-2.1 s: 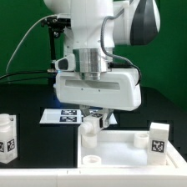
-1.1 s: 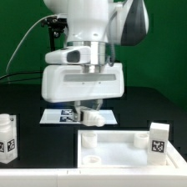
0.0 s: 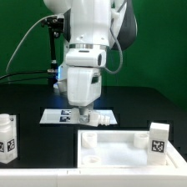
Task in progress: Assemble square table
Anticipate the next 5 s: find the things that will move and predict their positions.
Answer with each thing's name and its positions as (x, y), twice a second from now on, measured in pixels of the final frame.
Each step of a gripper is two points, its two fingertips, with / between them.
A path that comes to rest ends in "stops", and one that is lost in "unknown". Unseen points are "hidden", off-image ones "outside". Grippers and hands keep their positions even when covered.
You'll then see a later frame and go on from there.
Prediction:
white table leg: (89, 118) (88, 120) (83, 122) (75, 124) (72, 126) (70, 127) stops
gripper: (85, 122)/(87, 120) (89, 124)/(85, 121) (90, 130)/(84, 126) (79, 130)/(72, 126) (74, 130)/(66, 126) (79, 133)/(62, 124) (82, 125)/(70, 115) (85, 124)/(82, 115) (75, 120)/(92, 115) (77, 118)/(99, 115) (73, 107)/(101, 110)

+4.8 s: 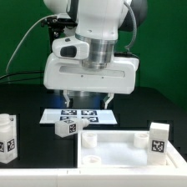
white table leg: (70, 127) (70, 127) (70, 127) (70, 127) (70, 127) (70, 127) (70, 127) (70, 127) (70, 127) (69, 127) (70, 123)
gripper: (72, 107)/(100, 108) (68, 109)/(95, 112) (63, 110)/(84, 117) (59, 114)/(77, 120) (63, 112)/(84, 117) (58, 111)/(79, 113) (56, 115)/(76, 118) (57, 116)/(76, 119) (58, 118)/(77, 121) (59, 122)/(78, 126) (64, 123)/(72, 125)

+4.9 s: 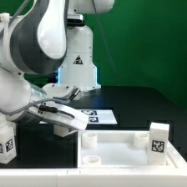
white table leg: (69, 127) (76, 107) (83, 97) (85, 96) (79, 97) (80, 101) (90, 106) (98, 118) (95, 122) (95, 130) (96, 139)
gripper: (64, 123)/(72, 125) (73, 104)/(82, 105) (77, 103)/(88, 102) (81, 94)/(93, 93) (74, 97)/(88, 95) (76, 103)/(91, 103) (82, 103)/(97, 104) (90, 114)/(106, 115) (88, 118)/(105, 118) (83, 129)/(100, 129) (88, 136)/(104, 137)

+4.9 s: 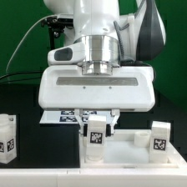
white table leg: (96, 139) (96, 139) (95, 139) (95, 139) (91, 139) (91, 139) (94, 140) (96, 140) (96, 140) stops
gripper: (88, 136)/(104, 136) (87, 137)/(103, 137) (82, 128)/(118, 126) (79, 125)/(118, 120) (71, 134)/(103, 131) (80, 133)/(96, 133) (88, 132)/(97, 136) (91, 132)/(97, 138) (82, 131)/(111, 137) (79, 134)/(118, 132) (84, 134)/(113, 131)

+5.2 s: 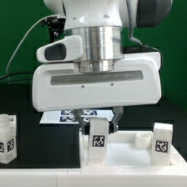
white table leg: (98, 141) (96, 141) (94, 141) (95, 141) (96, 141) (97, 141) (97, 142) (96, 142) stops
gripper: (88, 134)/(109, 132) (86, 133)/(101, 136) (87, 133)/(95, 136) (95, 133)/(96, 137) (87, 133)/(117, 137) (79, 135)/(118, 134) (90, 134)/(106, 135) (97, 133)/(103, 137) (94, 134)/(104, 137) (80, 134)/(115, 136) (78, 135)/(109, 134)

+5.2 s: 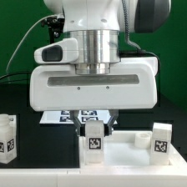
gripper: (85, 135)/(102, 134) (89, 132)/(103, 135) (93, 133)/(101, 137) (94, 133)/(97, 138) (85, 131)/(111, 138) (77, 134)/(116, 134) (85, 133)/(107, 134) (90, 131)/(101, 135) (94, 131)/(95, 135) (85, 129)/(107, 135) (76, 130)/(111, 134)

